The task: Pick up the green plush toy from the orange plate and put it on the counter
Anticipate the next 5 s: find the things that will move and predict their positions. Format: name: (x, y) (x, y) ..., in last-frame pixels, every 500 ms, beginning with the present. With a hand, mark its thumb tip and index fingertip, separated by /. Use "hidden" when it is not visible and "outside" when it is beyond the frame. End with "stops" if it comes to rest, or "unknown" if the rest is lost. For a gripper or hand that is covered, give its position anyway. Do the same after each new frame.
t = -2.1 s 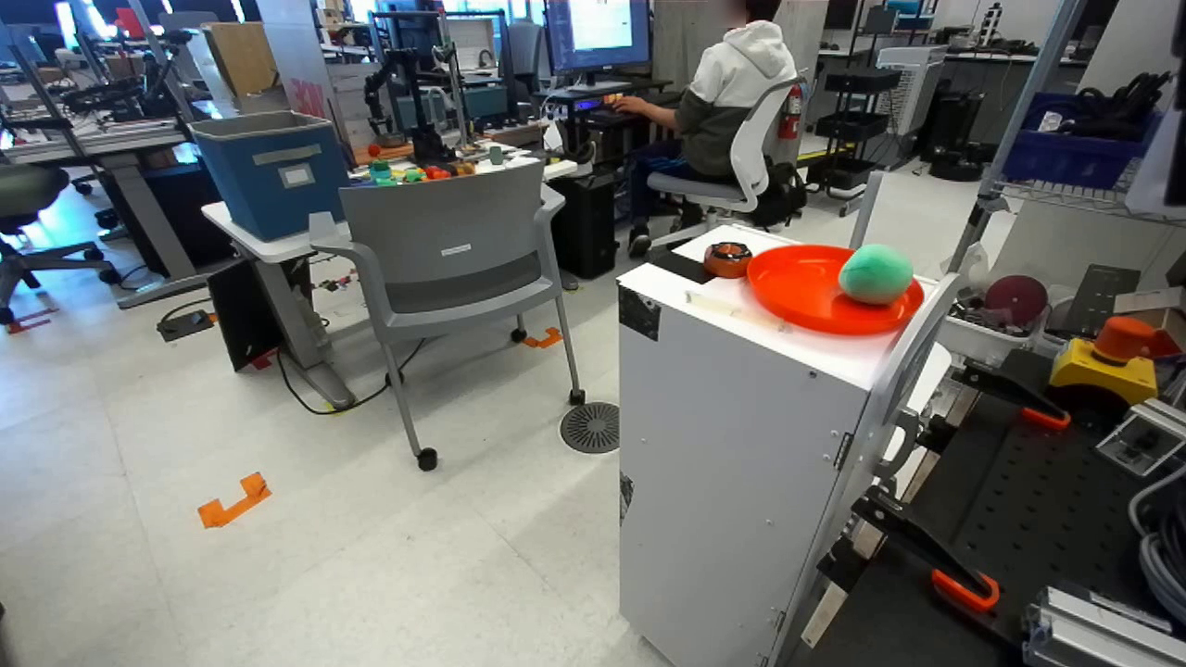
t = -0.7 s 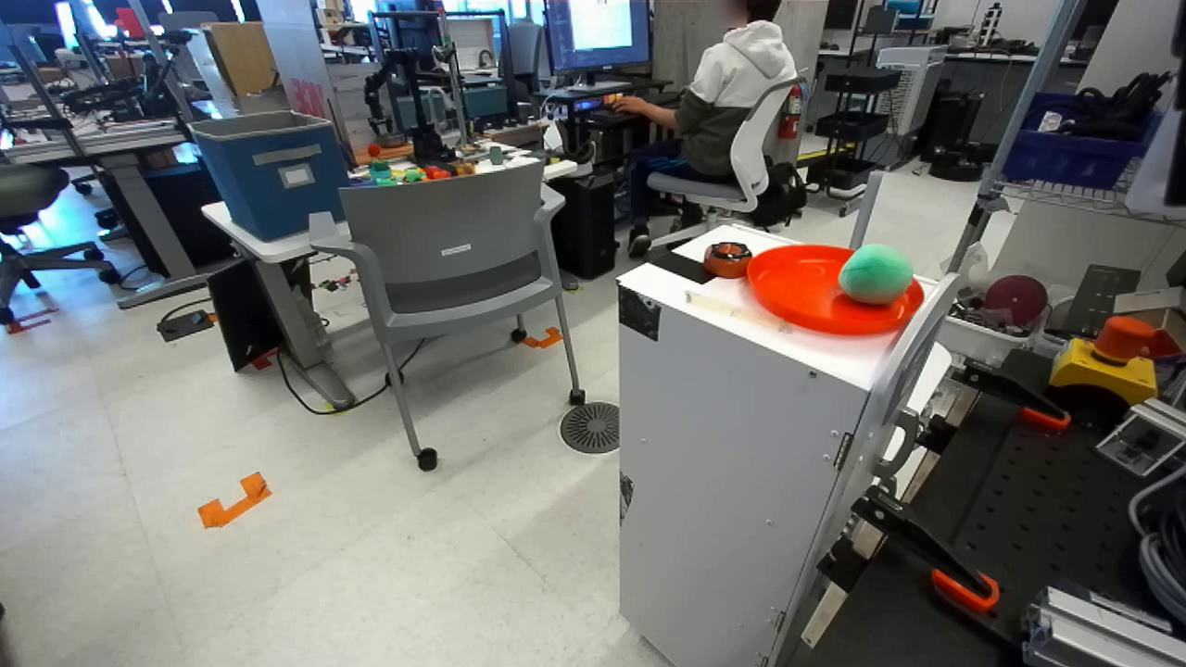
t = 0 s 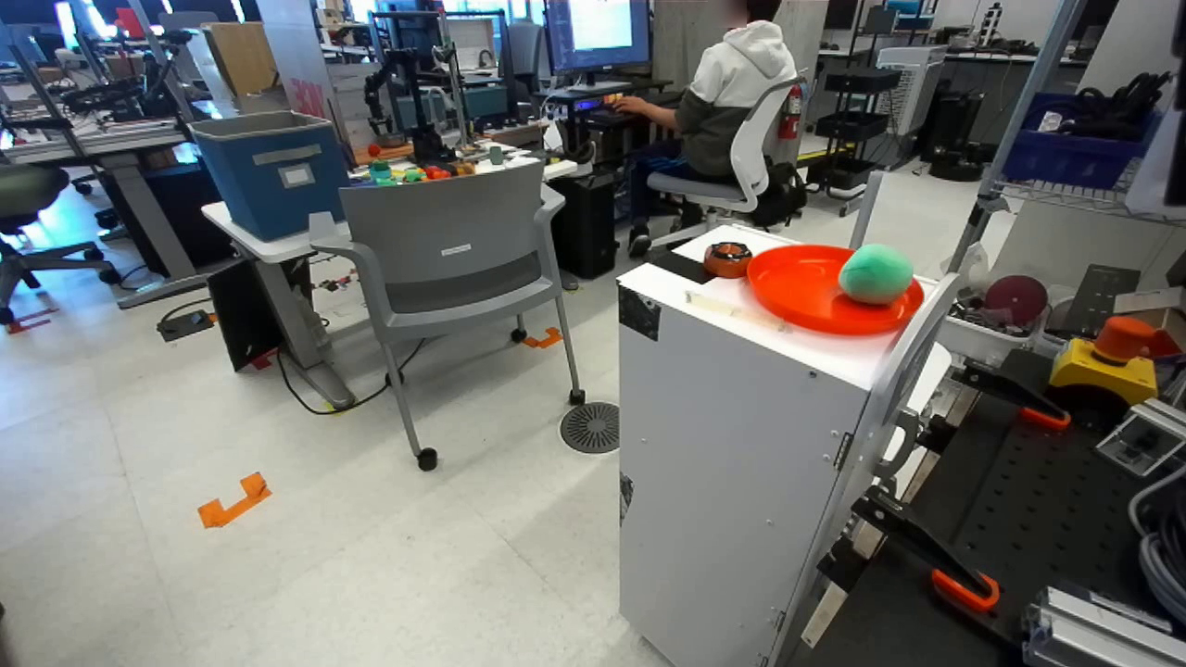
hand on the left: (612, 100)/(604, 98) (612, 100)/(604, 98) (612, 100)/(604, 98) (612, 100)/(604, 98) (612, 100)/(604, 98) (612, 100)/(604, 98) (612, 100)/(604, 98) (612, 100)/(604, 98) (612, 100)/(604, 98) (613, 100)/(605, 98) (633, 113)/(624, 113)

